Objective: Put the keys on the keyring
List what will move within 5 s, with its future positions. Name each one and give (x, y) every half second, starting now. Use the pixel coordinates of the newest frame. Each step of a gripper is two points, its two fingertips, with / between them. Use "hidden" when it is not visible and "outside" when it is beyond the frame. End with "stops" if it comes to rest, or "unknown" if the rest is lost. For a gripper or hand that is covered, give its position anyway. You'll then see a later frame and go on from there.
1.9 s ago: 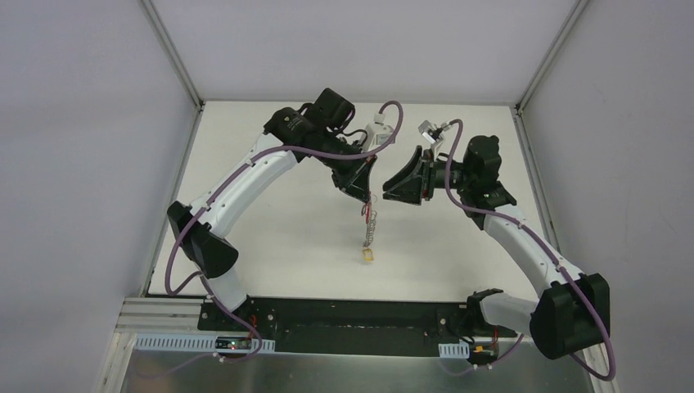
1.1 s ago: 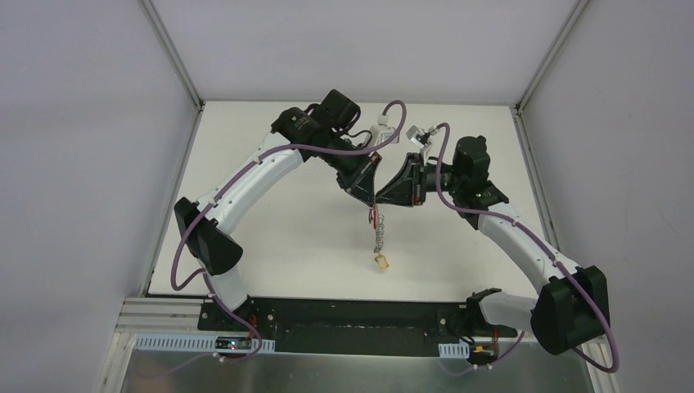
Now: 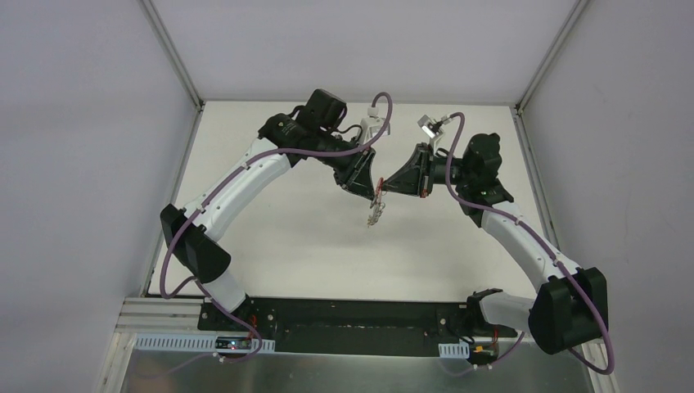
metal key holder with red grip: (377, 202) (380, 213) (384, 211) (384, 201) (383, 205) (383, 209) (384, 211) (383, 209) (382, 211) (378, 216) (372, 219)
key with yellow tag: (371, 221) (375, 247) (384, 244) (380, 221) (378, 223) (382, 234) (384, 241) (381, 234) (380, 236) (376, 243) (371, 246)

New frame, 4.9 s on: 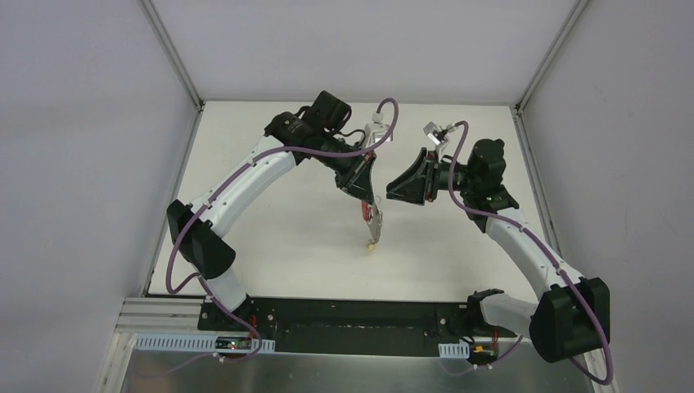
key with yellow tag: (371, 246) (371, 246) (373, 246) (378, 243) (376, 243) (380, 241) stops
robot's left gripper: (375, 200)/(375, 200) (377, 202)/(377, 203) (377, 203)/(377, 204) (378, 200)/(379, 203) (378, 199)/(379, 201) (380, 198)/(380, 199) (382, 199)/(382, 199) (380, 194)/(382, 197) (384, 189)/(385, 192) stops
robot's right gripper: (386, 194)/(386, 187) (379, 200)/(379, 195) (377, 200)/(377, 200) (380, 195)/(380, 195) (383, 190)/(383, 190) stops

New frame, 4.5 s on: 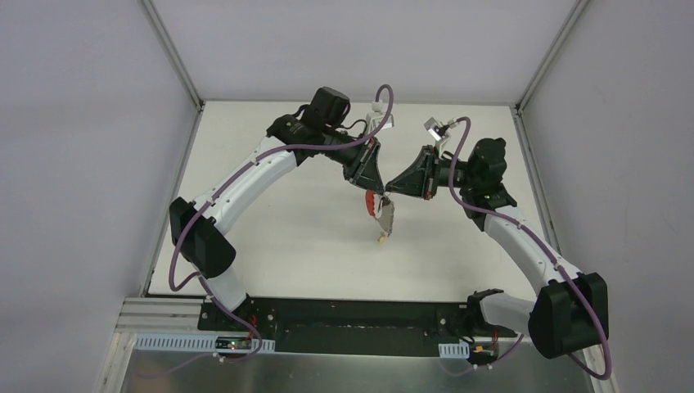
key with yellow tag: (382, 239) (382, 238) (384, 240) (379, 238) (376, 243) (375, 253) (369, 244) (374, 248) (373, 241) (376, 235) (387, 237)
robot's right gripper: (386, 186)/(386, 186) (386, 185)/(386, 185) (387, 186)/(387, 186) (386, 189)/(386, 189) (385, 194)/(385, 193) (385, 197)/(385, 190) (381, 200)/(381, 197) (380, 199)/(380, 199) (384, 189)/(384, 189) (386, 185)/(386, 185) (387, 184)/(387, 184)

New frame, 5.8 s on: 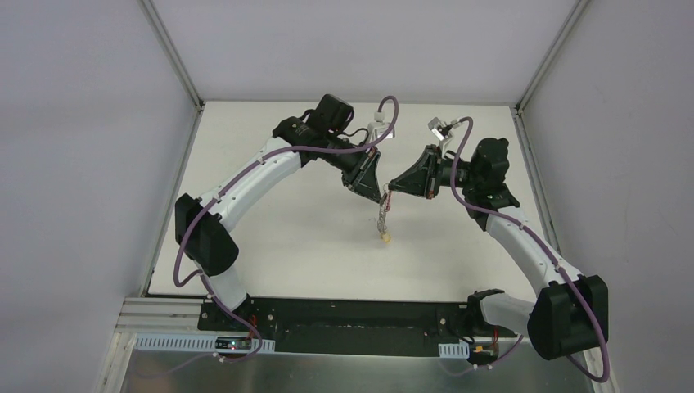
metal key holder with red grip: (385, 211) (384, 210) (385, 210) (388, 212) (381, 211) (372, 212) (379, 224) (384, 226) (378, 220) (388, 218) (390, 213)
key with yellow tag: (385, 237) (380, 237) (382, 240) (389, 239) (377, 231) (362, 232) (385, 255) (387, 254) (376, 240) (387, 251) (380, 247)
robot's right gripper: (389, 184)/(389, 184) (389, 187)/(389, 187) (389, 187)/(389, 187) (389, 187)/(389, 187) (389, 189)/(389, 187) (388, 197)/(389, 188) (381, 204)/(381, 196) (380, 204)/(380, 200) (380, 202)/(380, 202) (386, 185)/(386, 185) (387, 185)/(387, 185)

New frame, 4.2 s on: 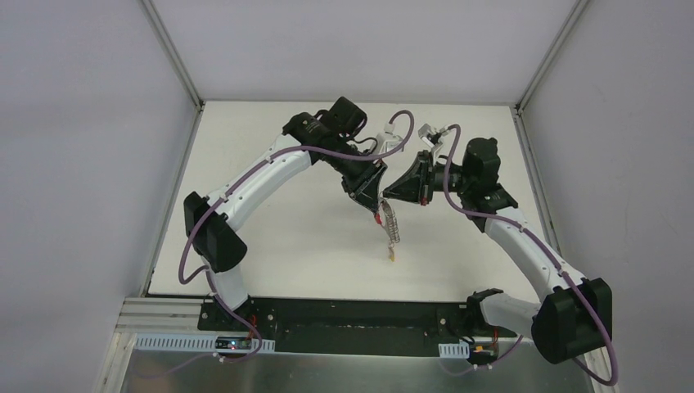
key with yellow tag: (391, 253) (384, 250) (380, 242) (378, 231) (382, 226) (375, 226) (375, 237) (380, 240) (386, 241) (391, 248) (390, 234)
robot's left gripper: (377, 205)/(379, 210) (379, 193)/(383, 202) (380, 190)/(384, 199) (374, 186)/(378, 197) (378, 188)/(382, 197) (381, 191)/(385, 199) (385, 195)/(386, 197) (386, 197)/(386, 197) (388, 203)/(388, 204) (386, 202)/(387, 203) (382, 191)/(384, 196)

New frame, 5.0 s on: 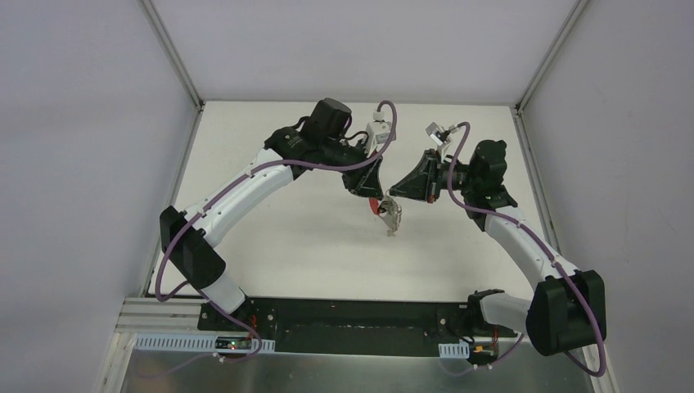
key with yellow tag: (390, 232) (372, 230) (373, 232) (394, 243) (388, 246) (382, 248) (380, 246) (375, 236) (380, 239) (392, 238) (387, 245)

